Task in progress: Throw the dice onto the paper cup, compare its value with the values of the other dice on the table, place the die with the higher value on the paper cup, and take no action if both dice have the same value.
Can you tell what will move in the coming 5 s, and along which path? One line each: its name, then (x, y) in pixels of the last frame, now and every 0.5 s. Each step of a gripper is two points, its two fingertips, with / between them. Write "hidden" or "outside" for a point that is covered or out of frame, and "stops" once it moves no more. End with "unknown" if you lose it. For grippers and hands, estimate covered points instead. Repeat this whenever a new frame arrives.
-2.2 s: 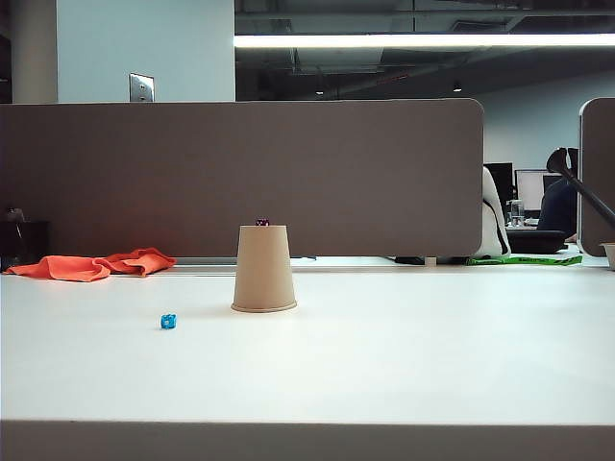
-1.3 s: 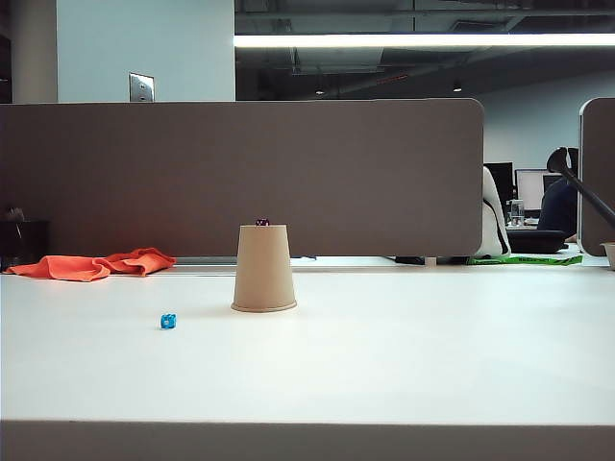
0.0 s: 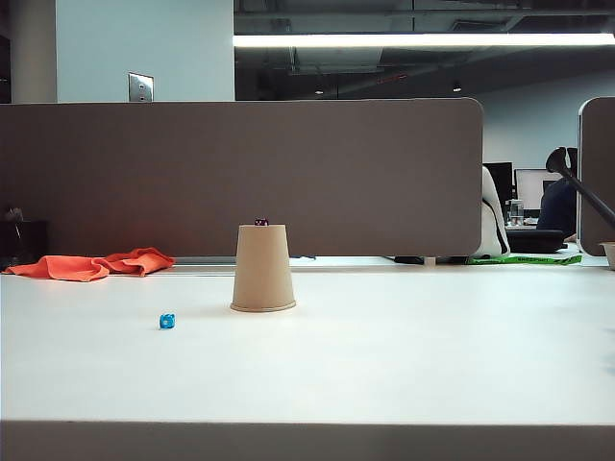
robot's right gripper: (603, 30)/(604, 30) (411, 53)/(412, 53) (309, 96)/(310, 96) (274, 147)/(276, 147) (259, 178)/(275, 178) (252, 196)/(274, 197) (245, 209)/(273, 209) (242, 205)/(270, 205) (239, 222)/(267, 222) (248, 222)/(260, 222) (250, 222)/(258, 222)

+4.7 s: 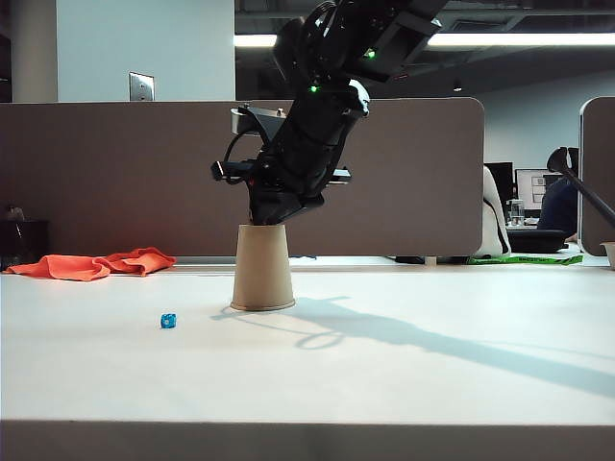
purple die: (262, 224) (263, 223) (276, 196) (339, 225) (369, 257) (370, 266) (374, 292) (375, 301) stops
robot's right gripper: (248, 222)/(260, 222) (250, 221)/(258, 221) (264, 190)/(272, 189) (340, 219)/(348, 218) (356, 263)/(364, 261) (353, 265)/(367, 262) (351, 263)/(367, 260) (387, 261)/(388, 261) (402, 270)/(402, 270) (379, 228)/(380, 228) (376, 162)/(376, 162)

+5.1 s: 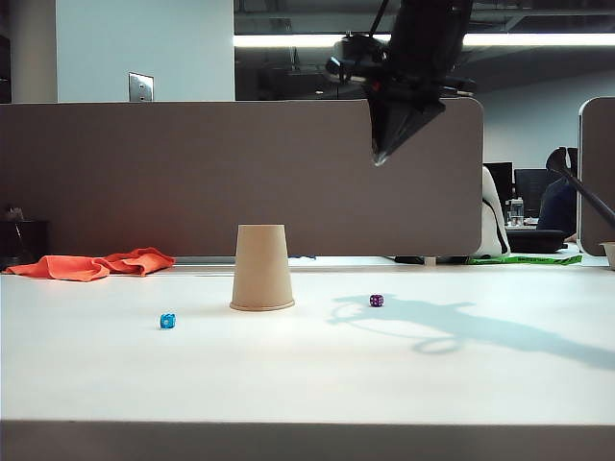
robot's left gripper: outside (1, 161)/(3, 161) (94, 177)/(95, 177) (118, 224)/(126, 229) (142, 254)/(151, 259) (142, 280)/(150, 288) (158, 280)/(165, 288) (161, 299)/(169, 307) (163, 310)/(172, 319) (170, 319)/(179, 328) (173, 321)/(182, 330)
robot's right gripper: (373, 157)/(374, 157) (399, 157)/(400, 157) (424, 162)/(425, 162) (436, 164)/(436, 164) stops

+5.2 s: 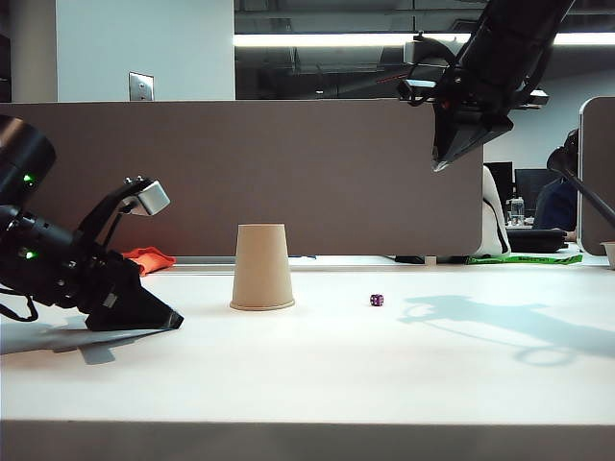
robot's left gripper: (173, 322)/(182, 331) (172, 324)/(180, 330) (175, 311)/(180, 314) (202, 184)/(208, 184) (251, 163)/(256, 163) (266, 206)/(272, 207) (262, 212)/(268, 213) (261, 219)/(267, 219) (262, 219)/(268, 220) (258, 218)/(270, 220) (261, 204)/(273, 205)

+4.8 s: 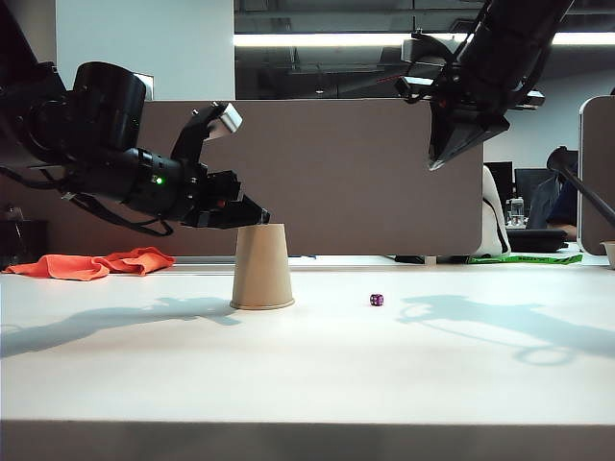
robot's left gripper: (258, 218)/(271, 219) (260, 166)/(272, 166) (217, 132)/(218, 132) (159, 104)/(161, 104) (117, 96)/(119, 95) (78, 88)/(80, 87) (27, 59)/(30, 58) outside outside outside outside
robot's right gripper: (429, 162)/(430, 162) (429, 162)/(430, 162) (457, 146)/(457, 146) (540, 142)/(540, 142) (594, 114)/(595, 114) outside outside outside outside outside outside

